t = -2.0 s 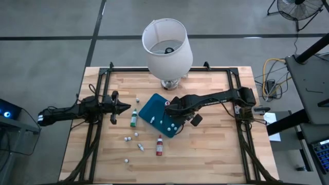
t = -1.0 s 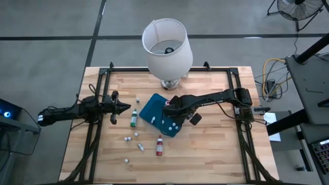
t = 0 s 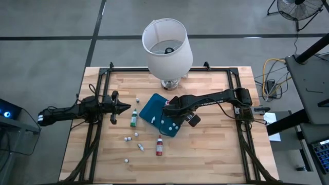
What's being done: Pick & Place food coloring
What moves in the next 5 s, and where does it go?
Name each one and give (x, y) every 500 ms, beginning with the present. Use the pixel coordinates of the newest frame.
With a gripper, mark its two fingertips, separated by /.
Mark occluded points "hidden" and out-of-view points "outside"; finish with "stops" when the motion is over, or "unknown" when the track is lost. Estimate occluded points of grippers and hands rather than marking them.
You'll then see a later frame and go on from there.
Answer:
robot's right gripper: (185, 115)/(181, 111) (184, 114)/(180, 109) (182, 110)/(179, 105) (175, 125)/(172, 119) (170, 136)/(167, 130) (166, 142)/(163, 136) (163, 139)/(161, 133) (161, 127)/(160, 121) (162, 122)/(161, 116) (171, 113)/(172, 108) (185, 111)/(185, 105)

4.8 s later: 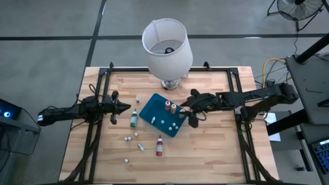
robot's right gripper: (179, 112)/(180, 106) (191, 110)/(191, 105) (198, 109)/(198, 104) (203, 107)/(203, 102) (206, 105)/(206, 105) (209, 105)/(209, 105) (208, 110)/(208, 110) stops

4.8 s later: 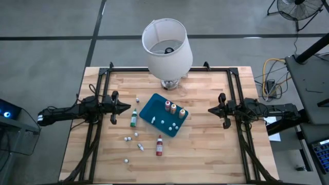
robot's left gripper: (131, 106)/(131, 106) (131, 106)/(131, 106) (129, 103)/(129, 103) (125, 98)/(125, 98) (128, 92)/(128, 92) (134, 86)/(134, 86) (136, 82)/(136, 82) (134, 80)/(134, 80) (133, 74)/(136, 79) (135, 74)/(137, 79) (138, 73)/(140, 79)

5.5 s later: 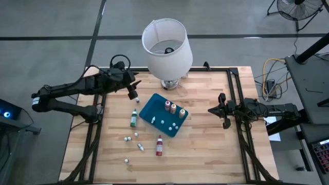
robot's left gripper: (137, 72)/(140, 78) (138, 76)/(140, 81) (137, 77)/(139, 82) (138, 85)/(140, 89) (137, 91)/(139, 94) (136, 94)/(139, 97) (137, 96)/(140, 99) (138, 97)/(141, 100) stops

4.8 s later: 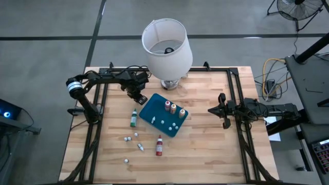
robot's left gripper: (138, 98)/(140, 100) (137, 99)/(137, 100) (135, 97)/(135, 98) (128, 101)/(129, 102) (133, 103)/(133, 104) (143, 106)/(143, 108) (152, 106)/(152, 108) (155, 110)/(155, 111) (156, 111)/(155, 113) (151, 114)/(151, 115) (149, 115)/(148, 117)

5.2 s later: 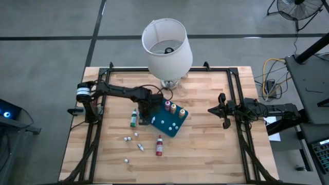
robot's left gripper: (148, 115)/(148, 116) (148, 114)/(148, 115) (148, 115)/(147, 116) (148, 114)/(148, 116) (148, 114)/(148, 117) (149, 112)/(149, 115) (147, 112)/(147, 115) (155, 111)/(156, 114) (156, 111)/(159, 113) stops

